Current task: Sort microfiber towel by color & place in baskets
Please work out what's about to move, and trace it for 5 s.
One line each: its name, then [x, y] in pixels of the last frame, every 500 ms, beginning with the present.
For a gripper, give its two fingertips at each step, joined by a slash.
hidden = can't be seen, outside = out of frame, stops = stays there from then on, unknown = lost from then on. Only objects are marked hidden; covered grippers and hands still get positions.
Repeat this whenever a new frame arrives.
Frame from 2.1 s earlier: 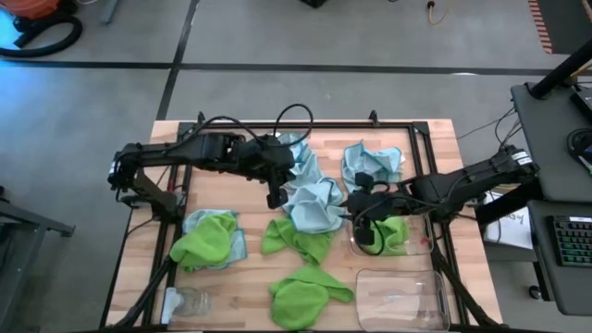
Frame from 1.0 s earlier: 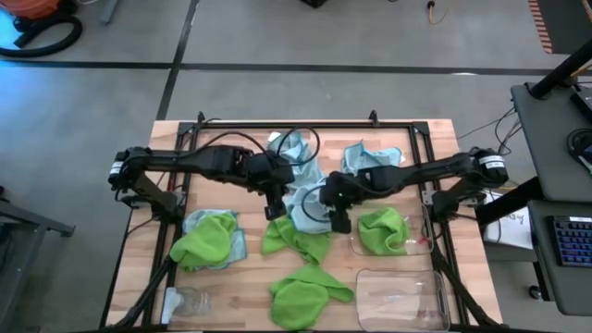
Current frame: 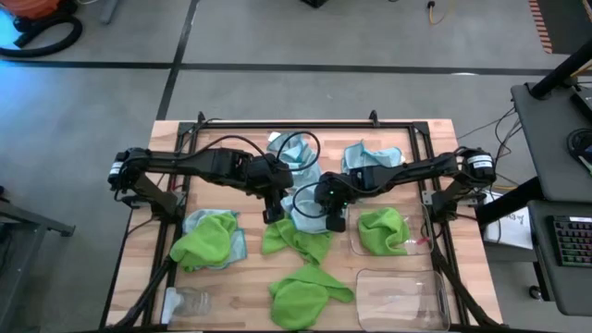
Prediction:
light blue microfiber towel: [314, 205] [312, 206] [322, 218] [354, 261] [367, 282] [380, 295] [381, 287] stops
robot's right gripper: [319, 211]/[319, 208] [322, 209]/[322, 209] [335, 217]/[335, 217] [368, 254]/[368, 254] [389, 288]/[389, 288] [406, 298]/[406, 298] [412, 283]/[412, 283] [414, 283]/[414, 283] [412, 286]/[412, 286] [401, 296]/[403, 293] [401, 309]/[405, 305]

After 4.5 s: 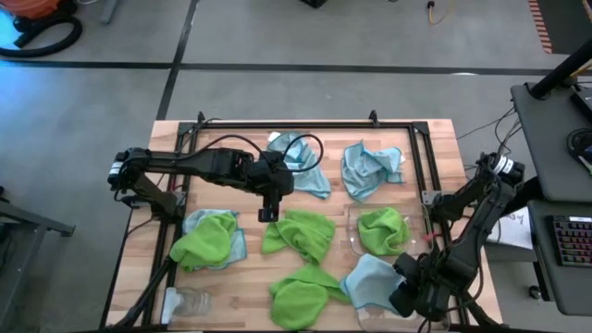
robot's left gripper: [288, 193]/[288, 193] [288, 193]/[288, 193] [288, 193]/[288, 193] [286, 193]/[286, 193] [284, 190]/[284, 190] [281, 190]/[281, 190] stops
robot's right gripper: [401, 296]/[403, 293] [401, 309]/[405, 305] [369, 234]/[371, 231] [352, 187]/[355, 184] [349, 154]/[352, 152] [315, 170]/[317, 167] [312, 176]/[313, 173] [309, 181]/[311, 174] [319, 185]/[322, 177] [320, 189]/[323, 182] [321, 186]/[321, 186]

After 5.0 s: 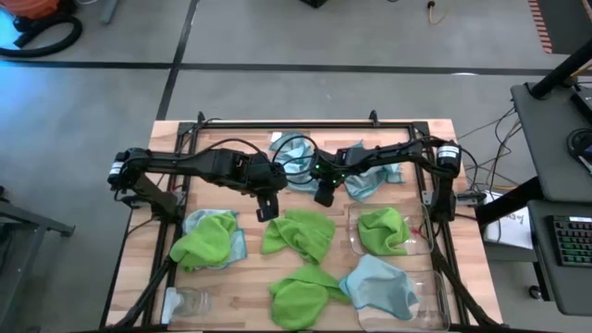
light blue microfiber towel: [299, 166] [306, 187] [313, 209] [329, 258] [355, 294] [365, 291] [377, 294] [389, 299] [385, 301] stops
robot's right gripper: [321, 186]/[321, 186] [316, 181]/[316, 181] [323, 198]/[323, 198] [351, 254]/[351, 254] [385, 297]/[385, 297] [397, 287]/[397, 287] [413, 293]/[412, 293] [432, 293]/[432, 292] [414, 302]/[414, 301] [405, 282]/[405, 282] [394, 271]/[394, 271]

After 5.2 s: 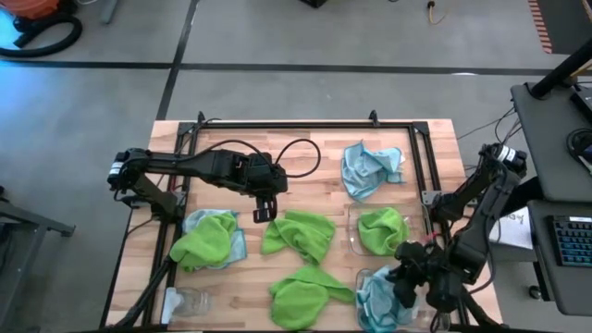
robot's right gripper: [387, 279]/[387, 278] [396, 301]/[398, 293] [374, 257]/[378, 250] [370, 208]/[375, 203] [380, 174]/[384, 170] [371, 160]/[378, 155] [378, 160]/[386, 154] [373, 168]/[381, 163] [369, 179]/[377, 173] [371, 177]/[373, 175] [365, 172]/[365, 171]

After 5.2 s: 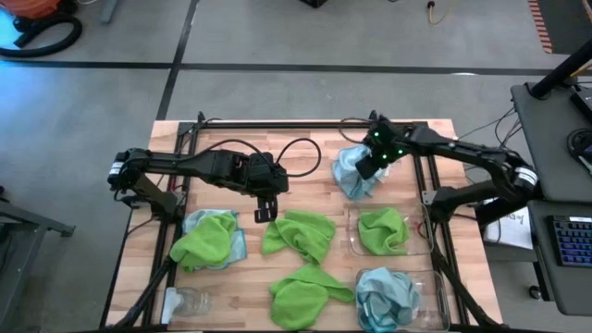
light blue microfiber towel: [358, 171] [356, 164] [357, 175] [371, 191] [371, 225] [379, 278] [395, 308] [394, 309] [388, 305] stops
robot's right gripper: [362, 166]/[362, 166] [365, 151]/[366, 151] [369, 158]/[369, 158] [388, 178]/[388, 178] [393, 220]/[393, 220] [402, 288]/[402, 288] outside [416, 307]/[416, 307] [413, 307]/[413, 307] [409, 317]/[409, 317] [399, 313]/[399, 312]

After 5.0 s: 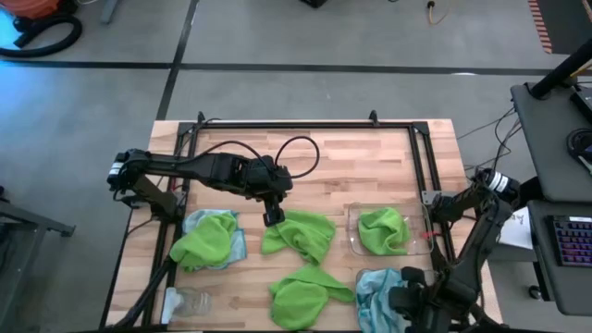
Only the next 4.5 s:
robot's right gripper: [399, 313]/[399, 312] [394, 306]/[394, 306] [394, 297]/[394, 297] [396, 301]/[396, 301] [395, 297]/[395, 296] [385, 300]/[385, 300] [381, 298]/[381, 298] [375, 307]/[375, 306] [379, 302]/[379, 301] [363, 291]/[363, 290]

